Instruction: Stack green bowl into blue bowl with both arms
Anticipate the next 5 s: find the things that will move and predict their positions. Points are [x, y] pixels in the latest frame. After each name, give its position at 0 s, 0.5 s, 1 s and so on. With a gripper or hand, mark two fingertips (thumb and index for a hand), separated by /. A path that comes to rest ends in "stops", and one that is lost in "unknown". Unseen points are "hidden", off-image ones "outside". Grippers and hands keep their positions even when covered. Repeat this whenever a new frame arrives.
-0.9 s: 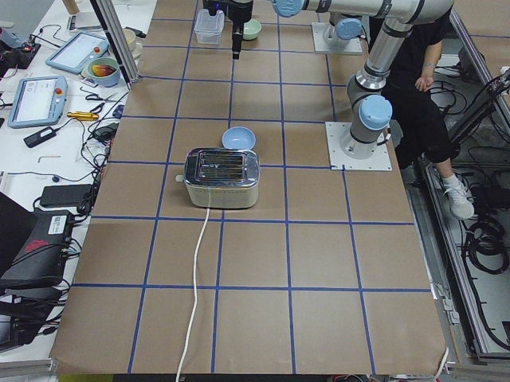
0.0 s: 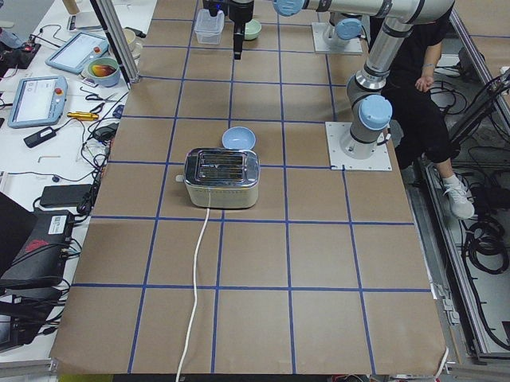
blue bowl: [238, 139] [238, 139] [238, 139] [238, 139] [238, 139] [237, 129] [233, 105] [230, 89] [229, 83] [228, 77] [228, 75]
right gripper: [237, 60]/[237, 57] [239, 69]/[239, 66] [241, 88]/[240, 84] [241, 112]/[240, 107] [241, 130]/[241, 125] [239, 124]/[239, 121] [234, 99]/[234, 96] [231, 81]/[231, 79] [231, 75]/[231, 72] [231, 68]/[231, 65] [232, 65]/[232, 62]
person's hand: [418, 86]/[421, 92] outside outside outside [426, 6]/[434, 2] [429, 5]/[437, 2] outside outside outside [449, 3]/[457, 3] [453, 5]/[461, 6]

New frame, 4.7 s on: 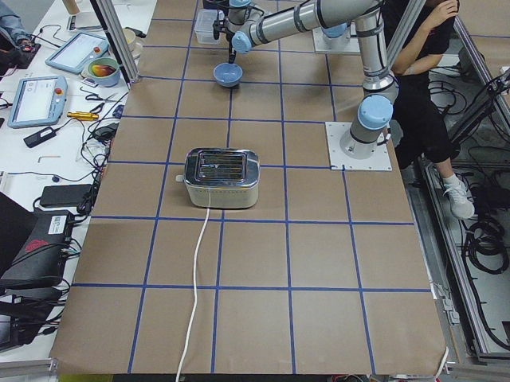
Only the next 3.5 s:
green bowl: hidden hidden hidden [229, 43] [229, 56] [228, 69] stops
left gripper: outside outside outside [230, 35]/[230, 33] [229, 47]/[229, 45] [228, 60]/[228, 56] outside outside
person's hand: [449, 3]/[457, 3] [456, 7]/[465, 8] [464, 11]/[472, 12] [467, 12]/[475, 14] [466, 11]/[474, 12] stops

